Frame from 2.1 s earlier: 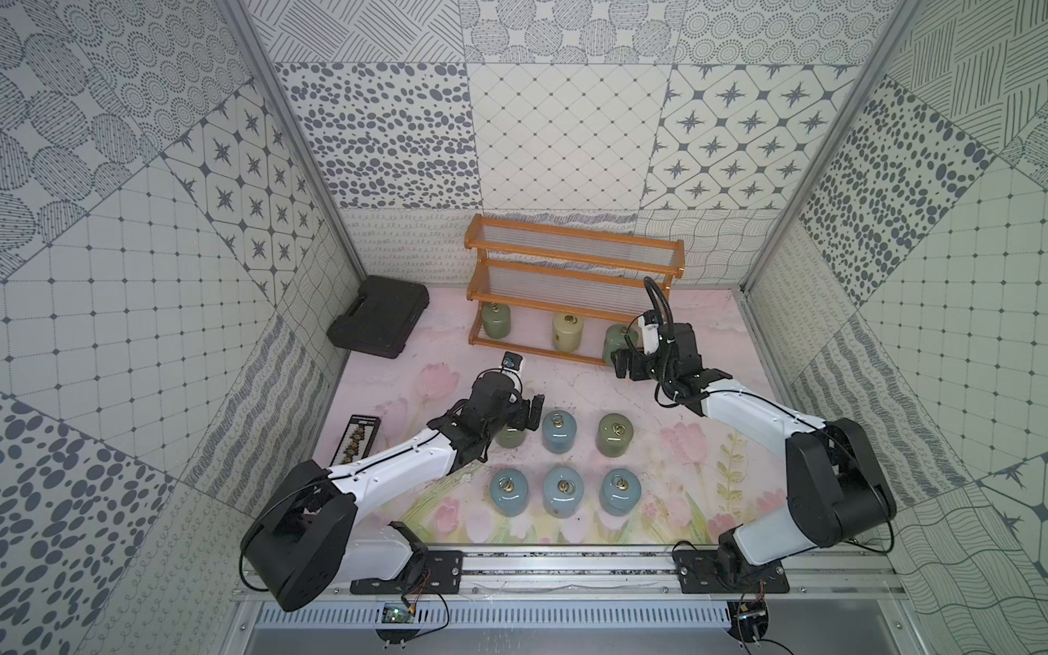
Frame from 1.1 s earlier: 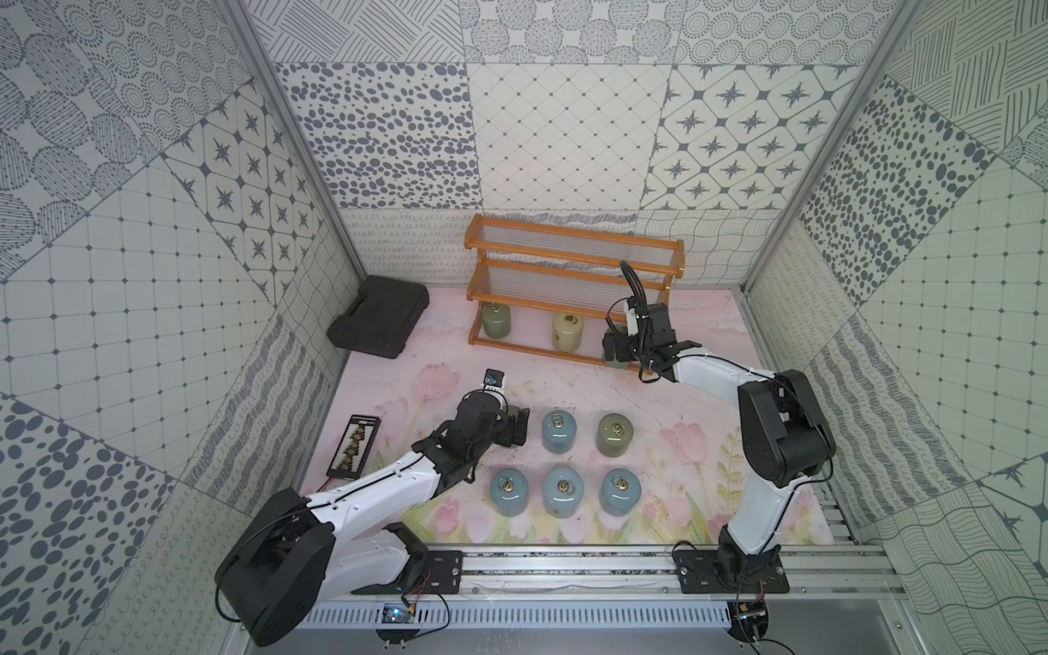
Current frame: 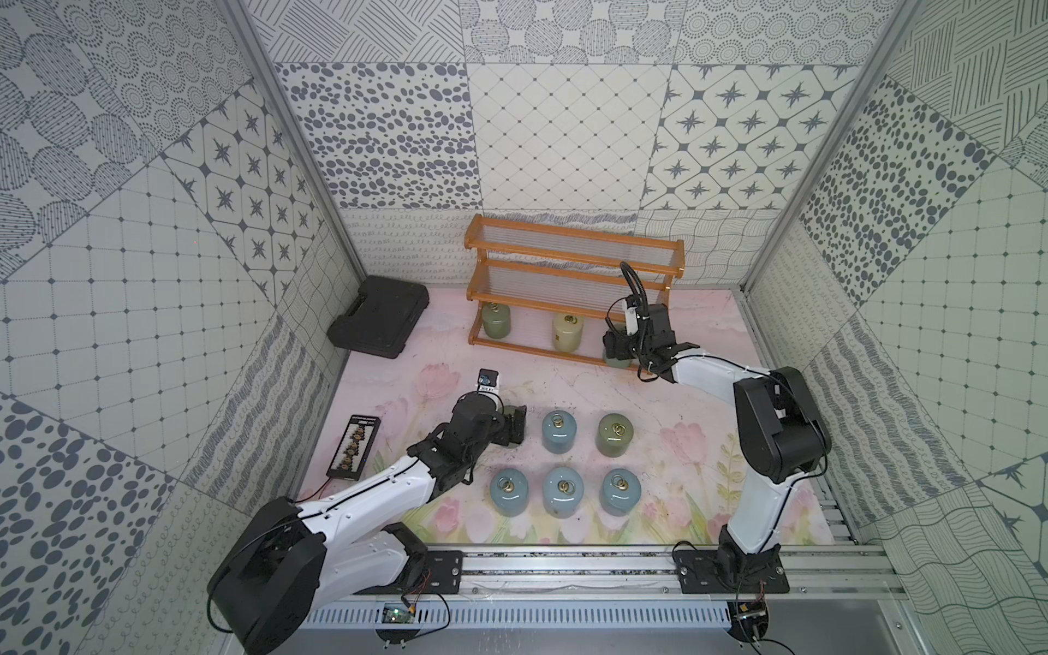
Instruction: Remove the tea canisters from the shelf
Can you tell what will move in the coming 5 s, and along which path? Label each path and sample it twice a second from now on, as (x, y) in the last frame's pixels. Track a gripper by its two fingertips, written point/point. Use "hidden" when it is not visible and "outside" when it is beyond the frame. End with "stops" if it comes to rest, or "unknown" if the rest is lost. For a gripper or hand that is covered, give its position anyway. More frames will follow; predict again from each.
green tea canister: (619, 347) (619, 353) (607, 366) (583, 380) (565, 385) (558, 383) stops
robot's right gripper: (603, 339)/(632, 336) (603, 346)/(632, 341) (594, 358)/(622, 350) (569, 378)/(595, 367) (550, 380)/(576, 367) (542, 380)/(567, 366) (539, 379)/(564, 365) stops

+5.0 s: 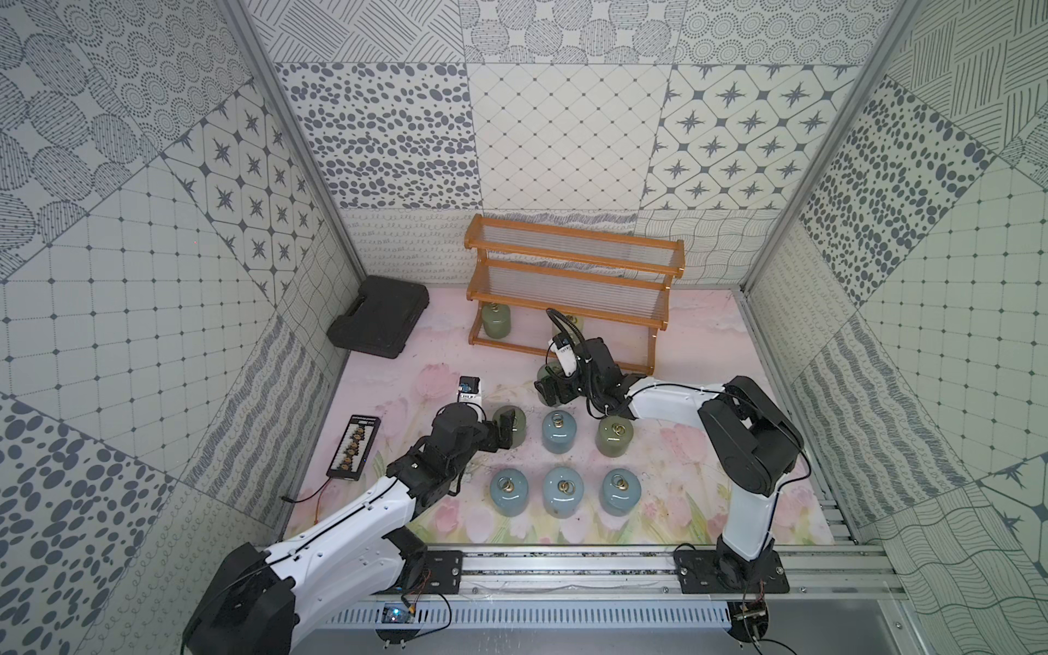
olive green tea canister: (496, 319) (496, 319) (496, 319) (496, 319) (496, 319) (496, 320) (498, 322) (502, 329) (509, 348) (516, 369) (514, 381)
robot's left gripper: (473, 407)/(513, 412) (472, 383)/(511, 387) (480, 340)/(516, 343) (491, 327)/(525, 332) (484, 317)/(517, 320) (487, 309)/(519, 312) (493, 310)/(520, 313) (495, 321)/(521, 325) (503, 340)/(529, 346) (508, 358)/(535, 368) (502, 371)/(530, 381)
robot's right gripper: (534, 385)/(563, 370) (536, 368)/(566, 352) (570, 377)/(604, 361) (608, 394)/(646, 384) (619, 395)/(659, 387) (621, 398)/(661, 391) (623, 399)/(663, 392) (623, 399)/(662, 393) (622, 404)/(661, 398) stops

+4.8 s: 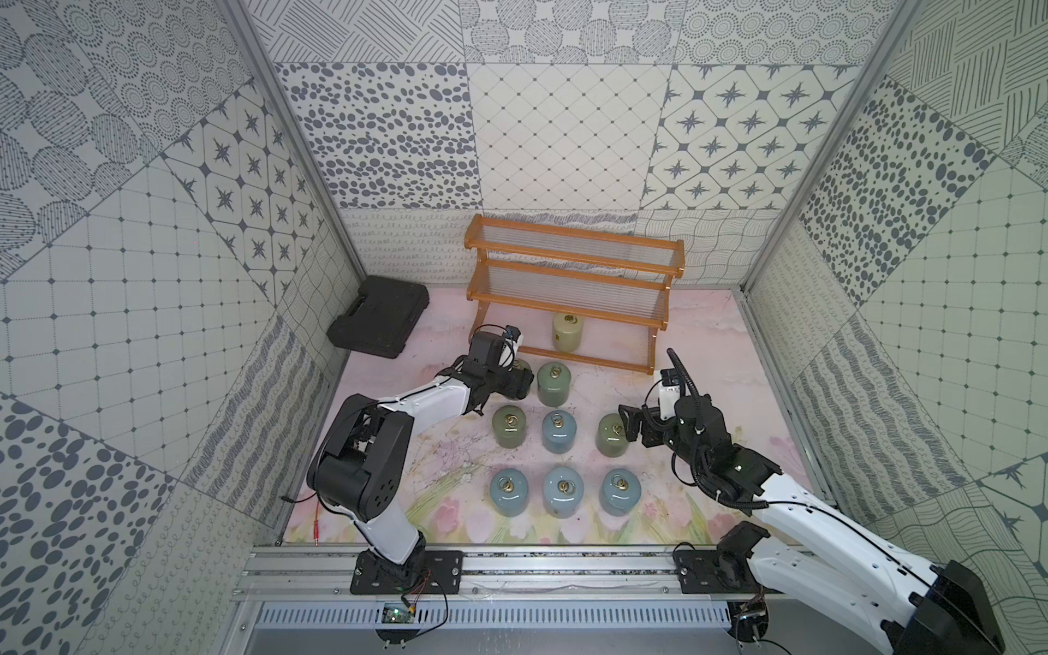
robot's left gripper: (505, 368)/(533, 378) (499, 375)/(527, 385) (498, 376)/(526, 386) (495, 378)/(526, 388) (491, 364)/(527, 375) (477, 375)/(516, 385) (468, 394)/(507, 401) stops
robot's right gripper: (620, 407)/(658, 402) (619, 408)/(658, 402) (620, 409)/(658, 404) (620, 410)/(658, 404) (615, 408)/(653, 402) (574, 356)/(611, 351) (549, 332)/(586, 331) (548, 326)/(584, 326) stops

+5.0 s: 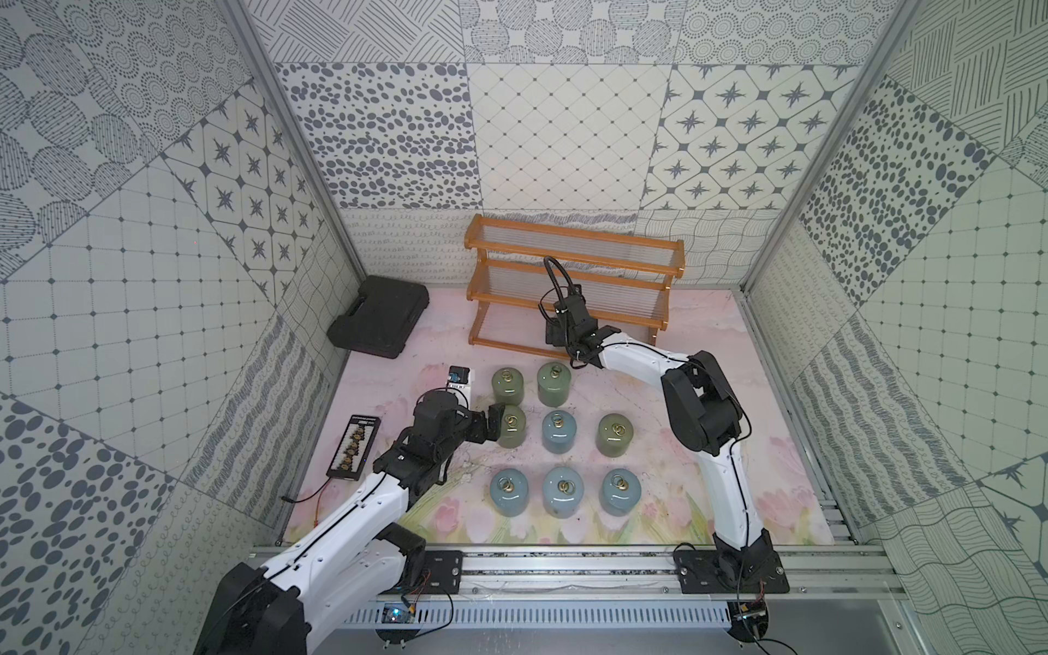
pale yellow tea canister: (563, 327) (570, 332) (579, 344) (588, 359) (596, 375) (600, 383) stops
robot's right gripper: (552, 324)/(582, 324) (556, 329)/(587, 328) (567, 340)/(598, 337) (573, 355)/(605, 351) (580, 373)/(612, 368) (584, 382)/(615, 376) (585, 384)/(615, 377) (585, 387)/(616, 379) (586, 388)/(616, 380) (583, 381)/(615, 373) (582, 378)/(616, 370)

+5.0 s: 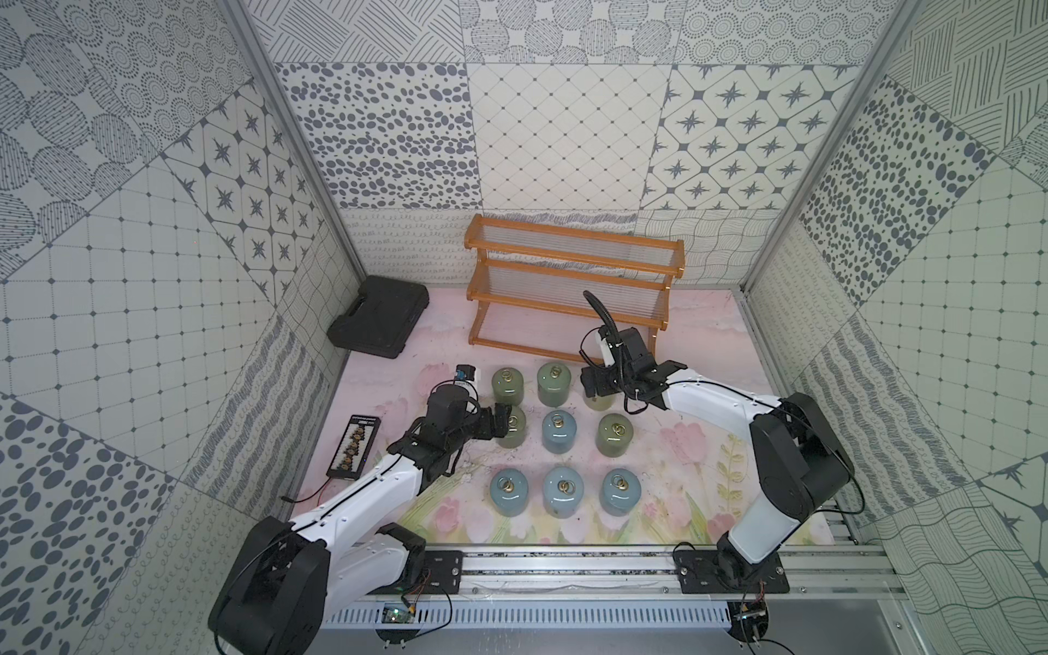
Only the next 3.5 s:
robot's left gripper: (473, 404)/(510, 407) (469, 397)/(507, 400) (442, 388)/(482, 387) (421, 396)/(461, 391) (423, 387)/(462, 386) (415, 386)/(454, 383) stops
robot's right gripper: (582, 378)/(616, 370) (598, 359)/(635, 353) (650, 377)/(690, 378) (674, 400)/(715, 404) (679, 377)/(719, 381) (672, 374)/(711, 377) stops

